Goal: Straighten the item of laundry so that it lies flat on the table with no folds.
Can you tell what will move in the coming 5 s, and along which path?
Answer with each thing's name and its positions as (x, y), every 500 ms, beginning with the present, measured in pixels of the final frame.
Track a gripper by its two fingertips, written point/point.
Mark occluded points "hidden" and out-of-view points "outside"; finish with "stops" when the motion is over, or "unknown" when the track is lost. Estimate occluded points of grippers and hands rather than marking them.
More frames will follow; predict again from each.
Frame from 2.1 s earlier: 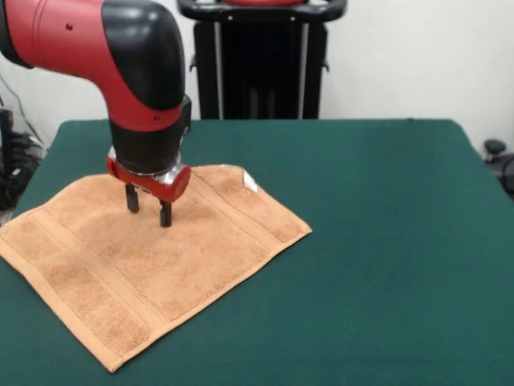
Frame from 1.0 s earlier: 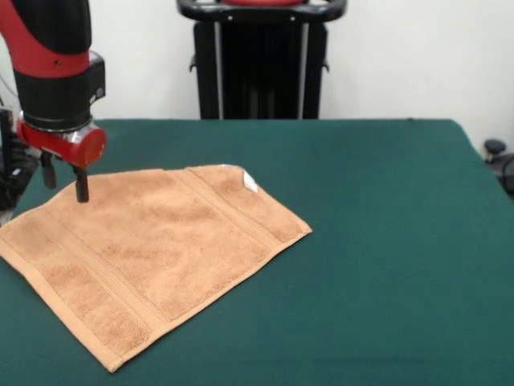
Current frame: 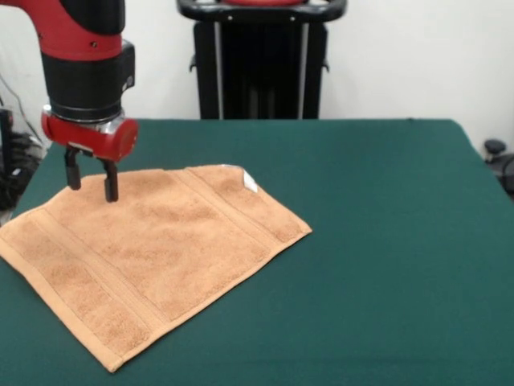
gripper: (109, 201)/(82, 192) (141, 196)/(115, 188) (175, 195)/(147, 188) (185, 191)/(158, 183) (182, 192)/(155, 183) (187, 203)/(162, 195) (196, 216)/(173, 207) (196, 218)/(172, 210) stops

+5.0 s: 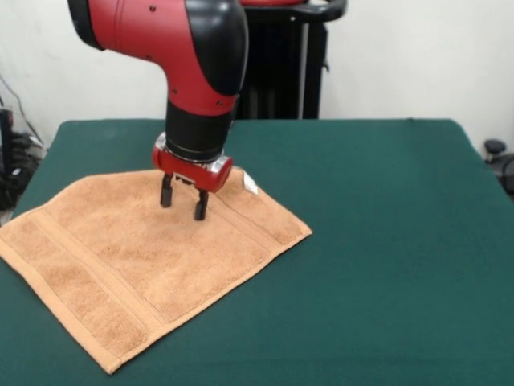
orange towel: (145, 251) (145, 252) (145, 252) (145, 253) (145, 253) (149, 258) (155, 268) (172, 285) (182, 294) stops
gripper: (195, 221)/(172, 210) (196, 223)/(173, 210) (196, 223)/(173, 210) (197, 224)/(174, 210) (197, 225)/(175, 210) (200, 227)/(178, 210) (206, 238)/(187, 219) (228, 265)/(210, 244) (239, 280)/(221, 258) (241, 285)/(223, 263) (252, 272)/(233, 250)

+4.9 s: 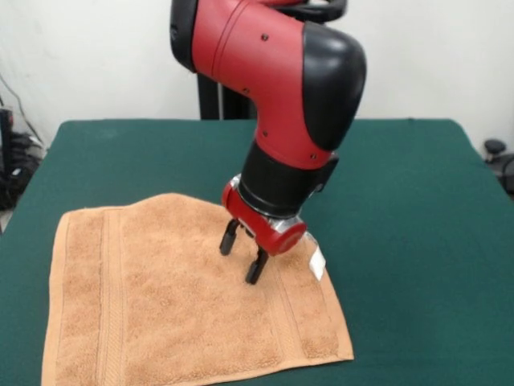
gripper: (246, 281)/(228, 260) (249, 236)/(230, 215) (218, 202)/(200, 183) (217, 231)/(202, 214) (211, 232)/(202, 218) (201, 212)/(195, 198) (193, 190)/(190, 177) (208, 191)/(204, 178) (222, 196)/(217, 184) (218, 198)/(214, 186) (217, 206)/(213, 195)

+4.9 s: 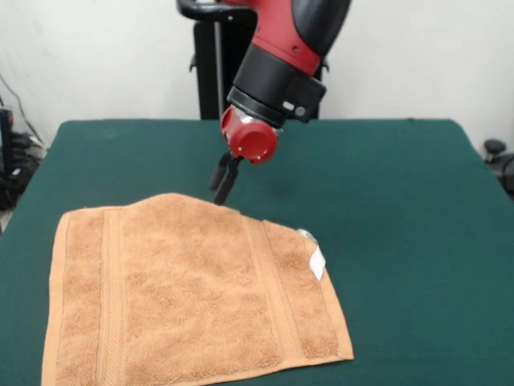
gripper: (215, 204)/(212, 192) (228, 221)/(223, 209) (234, 232)/(229, 221) (232, 230)/(228, 218) (245, 207)/(243, 197) (254, 196)/(251, 187) (260, 205)/(256, 196) (261, 210)/(258, 201) (262, 211)/(259, 202) (264, 194)/(262, 187) (253, 189)/(251, 183)

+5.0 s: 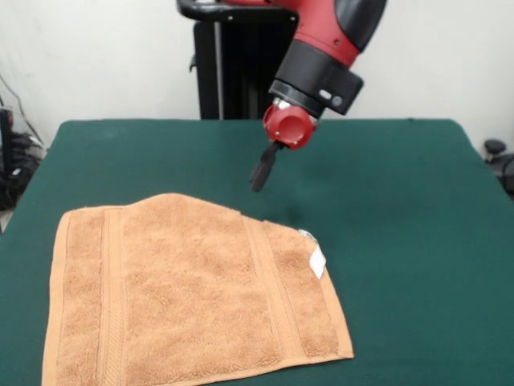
gripper: (254, 189)/(252, 183) (229, 194)/(230, 186) (225, 198)/(227, 190) (221, 202)/(224, 192) (220, 203)/(222, 194) (220, 203)/(222, 194) (220, 202)/(222, 193) (221, 200)/(224, 192) (220, 205)/(223, 197) (216, 222)/(219, 213) (215, 227)/(217, 218)

